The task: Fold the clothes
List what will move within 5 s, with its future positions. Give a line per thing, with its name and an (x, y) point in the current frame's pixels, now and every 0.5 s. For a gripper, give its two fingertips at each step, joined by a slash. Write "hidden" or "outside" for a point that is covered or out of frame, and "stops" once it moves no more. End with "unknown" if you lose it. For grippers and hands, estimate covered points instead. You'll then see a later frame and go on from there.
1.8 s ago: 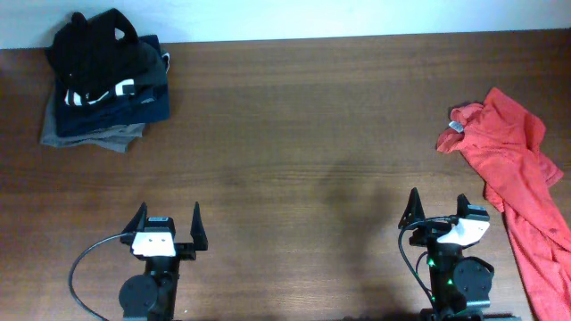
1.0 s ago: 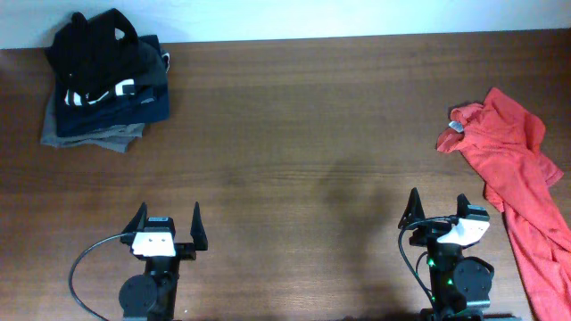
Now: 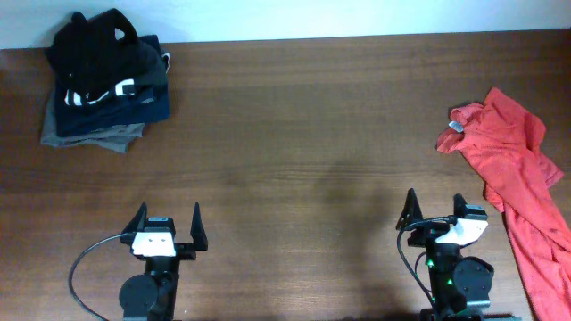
red T-shirt: (521, 185) (521, 185) (521, 185) (521, 185) (521, 185) (521, 185) (521, 185) (520, 183) (519, 180) (492, 153) (441, 131)
robot's right gripper: (411, 190)/(455, 195) (404, 187)/(449, 182) (458, 156)/(515, 169) (529, 120)/outside (512, 136)/(551, 154) (521, 131)/(561, 147) (518, 130)/(554, 149) (522, 136)/(541, 147) (537, 121)/(538, 121) (499, 73)/(499, 73) (385, 50)/(385, 50)

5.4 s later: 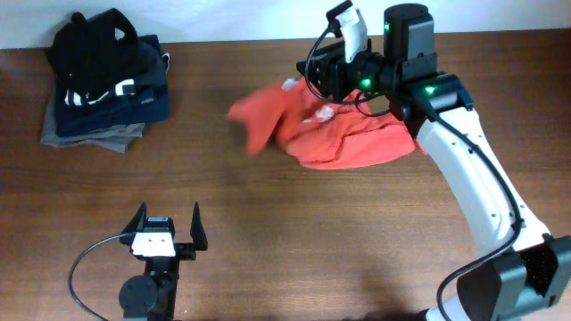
red T-shirt: (330, 128) (320, 131) stops
robot's left gripper: (143, 206)/(192, 204) (143, 206)/(192, 204) (143, 206)/(192, 204) (143, 206)/(192, 204) (143, 206)/(192, 204) (143, 206)/(192, 204) (143, 206)/(192, 204) (141, 202)/(191, 200) (142, 172)/(194, 176) (210, 136)/(243, 137) (192, 178)/(226, 165)
robot's right gripper: (300, 66)/(314, 56) (381, 85)/(424, 84) (417, 117)/(453, 134) (409, 121)/(431, 151) (411, 123)/(426, 157) (415, 125)/(424, 152) (418, 142)/(420, 149) stops

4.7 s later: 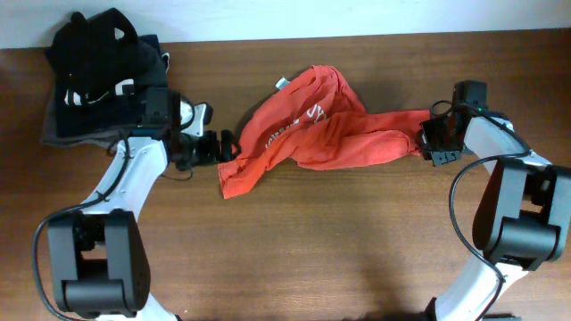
red T-shirt: (318, 132) (318, 132) (318, 132) (318, 129) (321, 123) (318, 122) (313, 116) (308, 105) (308, 101) (272, 135) (241, 161)
robot's left gripper: (206, 157)/(239, 149) (203, 184)/(237, 173) (215, 188)/(239, 181) (227, 174)/(227, 174) (202, 116)/(202, 116) (166, 78)/(166, 78) (121, 51)/(121, 51) (87, 3)/(87, 3) outside outside outside
robot's right gripper: (419, 143)/(422, 150) (419, 143)/(422, 150) (419, 143)/(422, 150) (422, 146)/(422, 146) (448, 110)/(448, 111) (481, 89)/(481, 90) (530, 98)/(530, 98) (566, 90)/(566, 90) outside outside (511, 53)/(531, 72)

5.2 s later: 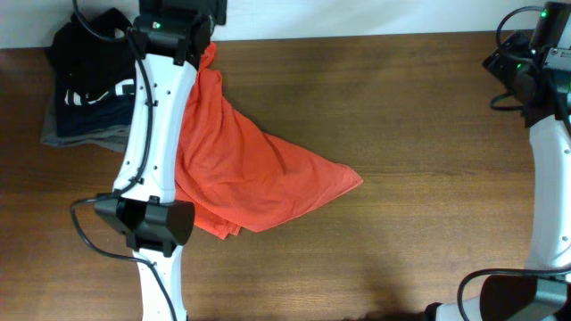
robot's left gripper: outside (172, 93)/(219, 91) (182, 111)/(226, 103) (160, 187)/(207, 166) (181, 241)/(217, 216) (186, 251)/(218, 226) (194, 242)/(223, 219) (197, 240)/(223, 220) (197, 240)/(223, 220) (198, 239)/(222, 220) (207, 233)/(215, 227)
robot's right gripper: (503, 54)/(534, 80) (462, 73)/(503, 100) (454, 77)/(494, 104) (443, 76)/(481, 102) (421, 76)/(459, 98) (421, 76)/(458, 99) (412, 110)/(439, 126) (356, 160)/(383, 171) (348, 180)/(373, 191) (350, 181)/(369, 190) (355, 185)/(355, 185)

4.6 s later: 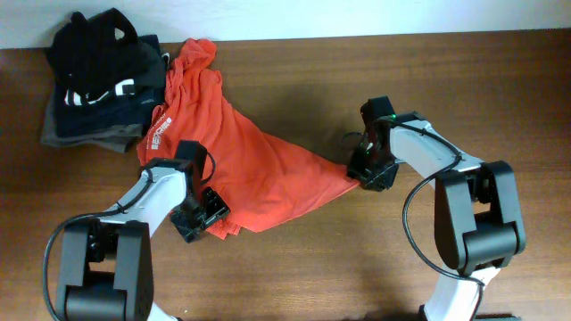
red T-shirt: (237, 162) (237, 157) (240, 151) (256, 124) (297, 103) (335, 92) (339, 97) (332, 45) (315, 47) (305, 71) (305, 71)
robot's left gripper: (199, 238)/(222, 221) (210, 232)/(210, 232) (191, 225)/(191, 225) (173, 150)/(173, 150) (168, 33)/(168, 33) (162, 1)/(162, 1) outside outside (192, 41)/(198, 41) (194, 92)/(232, 87) (228, 113)/(233, 113)
robot's right gripper: (351, 180)/(366, 187) (359, 184)/(360, 184) (378, 142)/(378, 142) (419, 113)/(419, 113) (483, 43)/(484, 43) (548, 38)/(549, 39) outside outside (496, 56)/(497, 56) (480, 65)/(508, 76) (445, 64)/(445, 64)

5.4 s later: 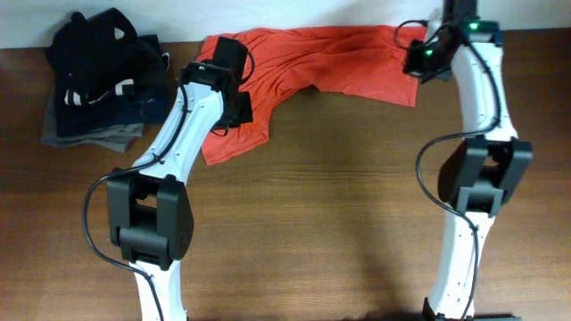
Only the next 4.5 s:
red T-shirt: (305, 71) (305, 71) (305, 71) (305, 72) (310, 76) (316, 82) stops
robot's left gripper: (231, 120)/(231, 120) (230, 137)/(230, 137) (226, 140)/(226, 140) (227, 143)/(227, 143) (224, 166)/(224, 166) (220, 188)/(220, 188) (220, 157)/(221, 157) (224, 141)/(225, 141) (225, 151)/(225, 151) (226, 151)/(226, 151)
robot's right gripper: (407, 70)/(407, 70) (401, 71)/(401, 71) (400, 83)/(400, 83) (404, 94)/(404, 94) (412, 115)/(412, 115) (439, 146)/(439, 146) (457, 154)/(457, 154) (451, 140)/(451, 140) (446, 126)/(446, 126) (426, 116)/(426, 116)

